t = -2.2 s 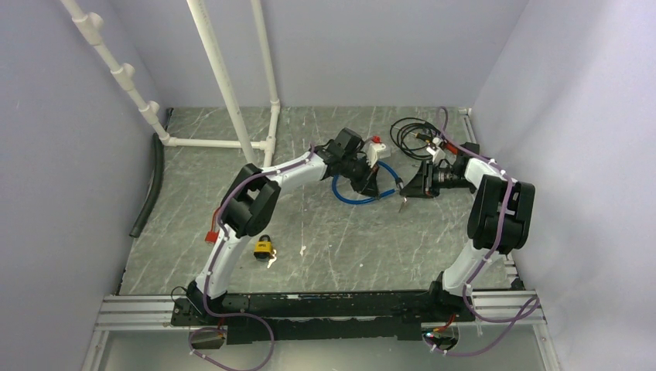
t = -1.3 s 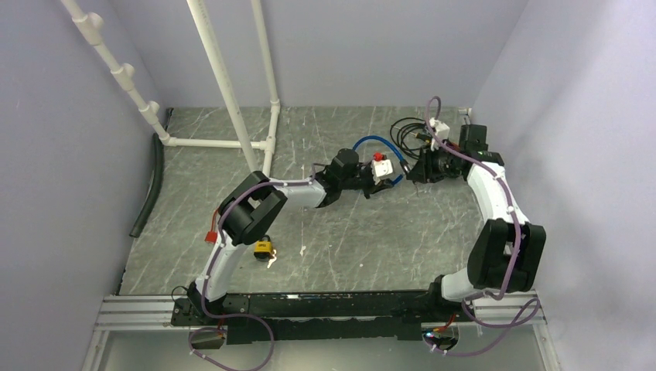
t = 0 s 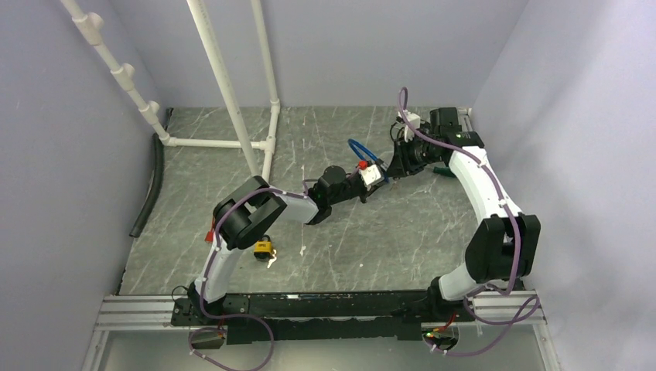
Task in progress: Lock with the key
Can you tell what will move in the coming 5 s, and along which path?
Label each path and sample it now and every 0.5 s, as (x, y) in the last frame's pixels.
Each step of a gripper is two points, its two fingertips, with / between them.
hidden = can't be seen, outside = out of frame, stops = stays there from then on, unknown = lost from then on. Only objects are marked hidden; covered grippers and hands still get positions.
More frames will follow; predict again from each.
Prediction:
blue cable lock: (370, 161) (375, 161) (381, 150) (382, 149) (382, 149) (383, 149) (384, 148) (385, 147) (384, 149) (380, 148) (374, 145)
robot's left gripper: (387, 181)/(387, 181) (389, 176)/(389, 176) (384, 156)/(394, 184) (380, 155)/(383, 184) (393, 152)/(392, 180) (396, 157)/(393, 183) (400, 161)/(397, 178) (401, 161)/(398, 174) (397, 170)/(394, 182) (395, 158)/(393, 171) (393, 148)/(392, 162)
robot's right gripper: (387, 174)/(391, 172) (394, 174)/(397, 173) (397, 176)/(400, 176) (397, 176)/(401, 176) (396, 176)/(400, 176) (396, 176)/(400, 176) (395, 177)/(399, 177) (396, 177)/(400, 176) (398, 167)/(410, 168) (417, 154)/(428, 155) (412, 161)/(422, 164)

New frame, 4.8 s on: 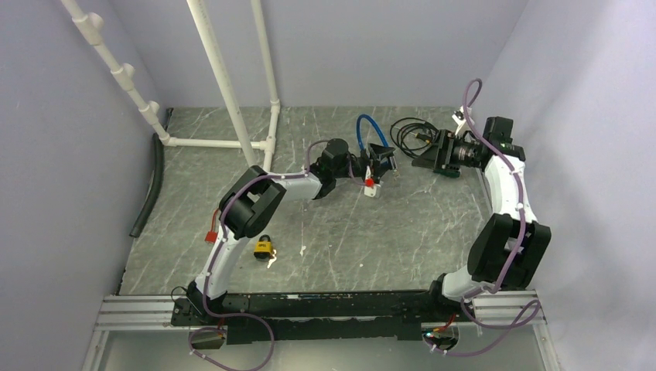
small silver keys: (396, 174) (397, 164) (396, 161) (397, 160) (397, 159) (398, 154) (400, 154) (403, 155) (406, 151) (407, 156) (406, 160)
robot's left gripper: (394, 152)/(392, 165) (391, 144)/(391, 158) (390, 141)/(391, 155) (390, 140)/(391, 154) (390, 137)/(392, 151) (389, 137)/(391, 150) (391, 145)/(393, 153) (394, 145)/(395, 150) (393, 128)/(397, 150) (373, 145)/(375, 167) (374, 149)/(374, 171)
robot's right gripper: (413, 162)/(424, 164) (404, 167)/(412, 171) (396, 165)/(403, 166) (395, 164)/(396, 164) (398, 159)/(399, 159) (402, 154)/(402, 154) (407, 159)/(407, 159) (406, 160)/(407, 160) (417, 153)/(418, 153) (412, 166)/(413, 166) (406, 165)/(407, 165)

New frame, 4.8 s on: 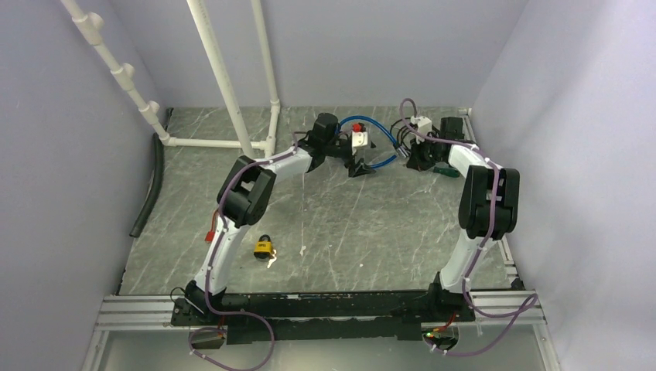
blue cable lock: (369, 142) (367, 145) (364, 150) (356, 164) (352, 174) (349, 181) (348, 183) (348, 185) (344, 189) (342, 194) (344, 196)
small silver keys: (408, 159) (404, 161) (399, 164) (397, 173) (394, 182) (392, 188) (390, 189) (392, 189) (389, 183) (387, 181) (391, 187)
robot's left gripper: (374, 148)/(375, 171) (368, 160)/(369, 175) (367, 176)/(367, 176) (367, 187)/(367, 187) (365, 183)/(368, 194) (376, 163)/(372, 181) (381, 174)/(377, 185) (379, 176)/(379, 178) (374, 174)/(373, 177) (371, 173)/(370, 176) (376, 177)/(375, 180)
robot's right gripper: (408, 166)/(408, 166) (402, 166)/(402, 166) (399, 168)/(399, 168) (398, 175)/(398, 175) (393, 189)/(393, 189) (392, 192)/(392, 192) (391, 194)/(391, 194) (394, 193)/(394, 193) (396, 204)/(402, 203) (397, 186)/(406, 185) (387, 181)/(391, 181)

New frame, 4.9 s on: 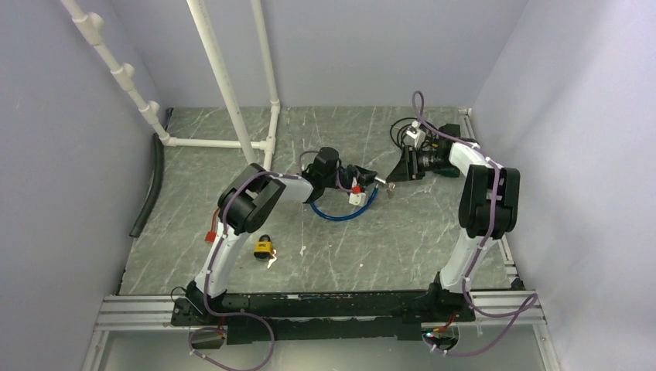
blue cable lock: (344, 196) (345, 197) (346, 198) (346, 202) (342, 201) (339, 201) (339, 201) (339, 201) (334, 205) (329, 211) (324, 225)
small silver keys: (391, 187) (392, 189) (393, 192) (394, 196) (390, 189) (388, 184) (389, 184) (390, 184) (402, 193) (404, 201) (398, 207)
robot's left gripper: (376, 176)/(375, 180) (376, 176)/(375, 180) (377, 179)/(376, 182) (378, 185)/(377, 189) (367, 177)/(367, 180) (372, 177)/(371, 181) (372, 176)/(371, 180) (370, 175)/(369, 179) (366, 180)/(365, 183) (365, 209)/(362, 213) (370, 215)/(348, 233)
robot's right gripper: (387, 180)/(392, 179) (389, 186)/(390, 186) (392, 186)/(392, 186) (395, 195)/(395, 195) (394, 194)/(401, 193) (385, 189)/(393, 187) (391, 192)/(391, 192) (393, 193)/(393, 193) (407, 206)/(407, 206) (407, 208)/(407, 208) (401, 213)/(401, 213)

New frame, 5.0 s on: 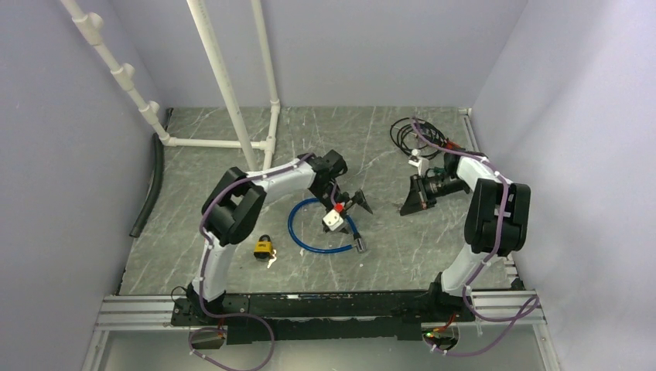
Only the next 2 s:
small silver keys: (398, 207) (377, 226) (377, 239) stops
robot's left gripper: (370, 214)/(348, 233) (336, 168)/(330, 201) (286, 166)/(300, 196) (209, 176)/(237, 176) (188, 199)/(214, 191)
robot's right gripper: (401, 213)/(401, 213) (384, 231)/(384, 231) (380, 243)/(382, 240) (387, 215)/(401, 203) (411, 180)/(431, 174)

